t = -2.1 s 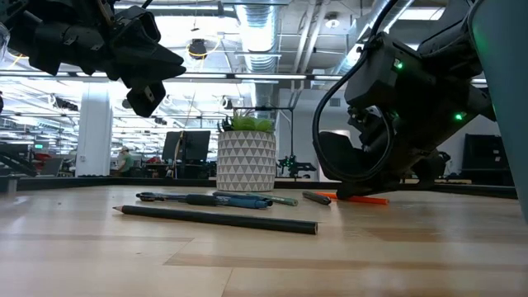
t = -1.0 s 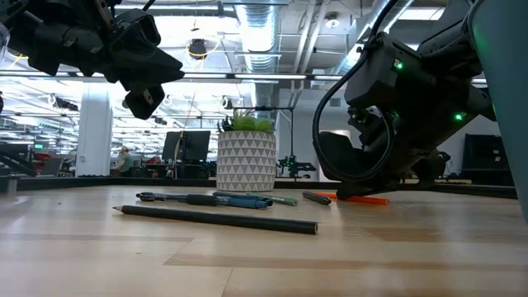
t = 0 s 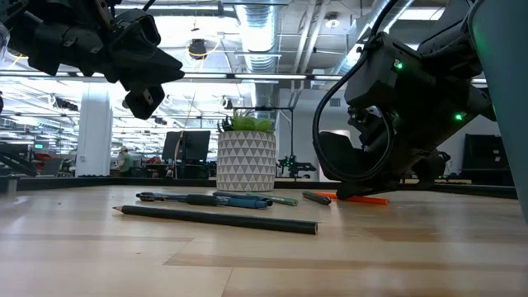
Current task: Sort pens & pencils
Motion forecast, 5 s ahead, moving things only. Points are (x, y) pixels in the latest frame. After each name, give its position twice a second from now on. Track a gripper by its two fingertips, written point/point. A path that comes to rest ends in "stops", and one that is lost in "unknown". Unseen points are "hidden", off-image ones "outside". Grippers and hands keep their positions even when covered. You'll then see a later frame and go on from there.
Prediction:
orange pen: (349, 198) (349, 198) (349, 193) (342, 186) (299, 142) (286, 80) (302, 45) hidden hidden (356, 2) (364, 5)
robot's left gripper: (183, 74)/(181, 69) (183, 74)/(181, 69) (183, 74)/(181, 69) (183, 74)/(181, 69) (183, 75)/(181, 70) (181, 79)/(180, 74) (182, 79)/(181, 74) (185, 81)/(184, 77) (195, 63)/(194, 59) (204, 61)/(204, 58) (204, 79)/(204, 77)
robot's right gripper: (343, 202)/(348, 202) (343, 202)/(348, 202) (340, 193)/(345, 193) (338, 186)/(342, 187) (294, 141)/(298, 141) (280, 80)/(284, 80) (291, 45)/(294, 46) outside outside outside outside

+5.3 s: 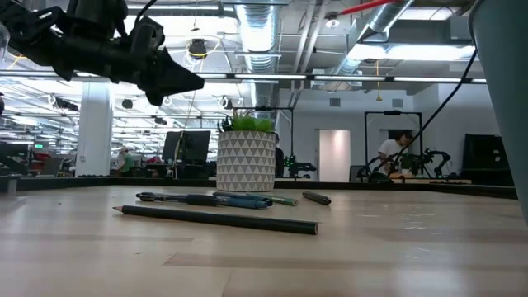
robot's left gripper: (202, 85)/(203, 83) (195, 93)/(195, 90) (188, 62)/(186, 58) (187, 47)/(184, 42) (187, 47)/(184, 43) (187, 47)/(184, 43) (186, 49)/(184, 45) (186, 49)/(184, 45) (193, 57)/(192, 53) (194, 61)/(192, 57) (197, 83)/(196, 79)
robot's right gripper: outside outside outside outside outside outside outside outside (432, 78)/(435, 80) (401, 94)/(406, 94) (382, 77)/(389, 79)

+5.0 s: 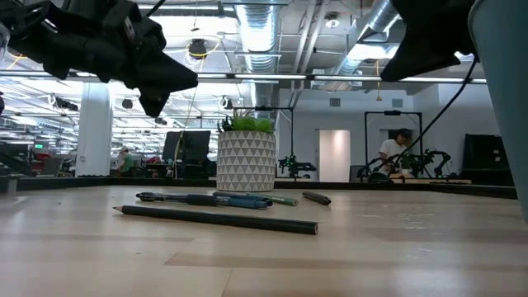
robot's left gripper: (197, 83)/(196, 79) (190, 86)/(188, 83) (195, 111)/(193, 108) (213, 148)/(210, 145) (217, 153)/(214, 152) (226, 146)/(223, 146) (227, 145)/(221, 143) (239, 176)/(232, 175) (236, 174)/(227, 172) (240, 187)/(238, 186) (241, 183)/(235, 183)
robot's right gripper: (382, 77)/(389, 79) (379, 80)/(386, 81) (378, 79)/(385, 81) (382, 83)/(389, 84) (383, 85)/(390, 86) (382, 85)/(389, 86) stops

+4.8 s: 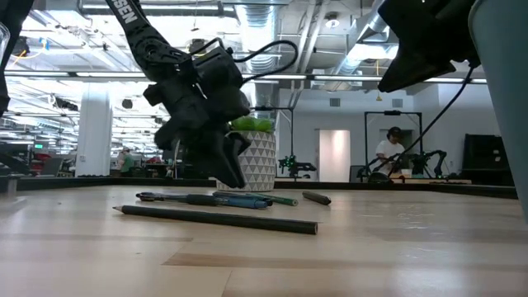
robot's left gripper: (241, 183)/(235, 184) (228, 183)/(218, 182) (234, 184)/(225, 185) (238, 210)/(228, 210) (242, 204)/(233, 202) (248, 203)/(239, 203) (242, 206)/(233, 206) (241, 207)/(233, 207) (241, 207)/(233, 208) stops

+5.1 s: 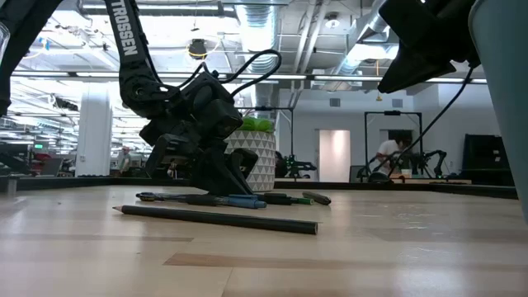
dark teal pen: (251, 197) (252, 196) (254, 190) (251, 146) (229, 60) (182, 25) (132, 12) hidden hidden hidden hidden
robot's left gripper: (238, 208)/(237, 208) (242, 203)/(241, 203) (256, 190)/(255, 190) (254, 149)/(252, 148) (222, 63)/(220, 62) (184, 27)/(181, 26) (139, 5)/(135, 3) outside outside outside outside

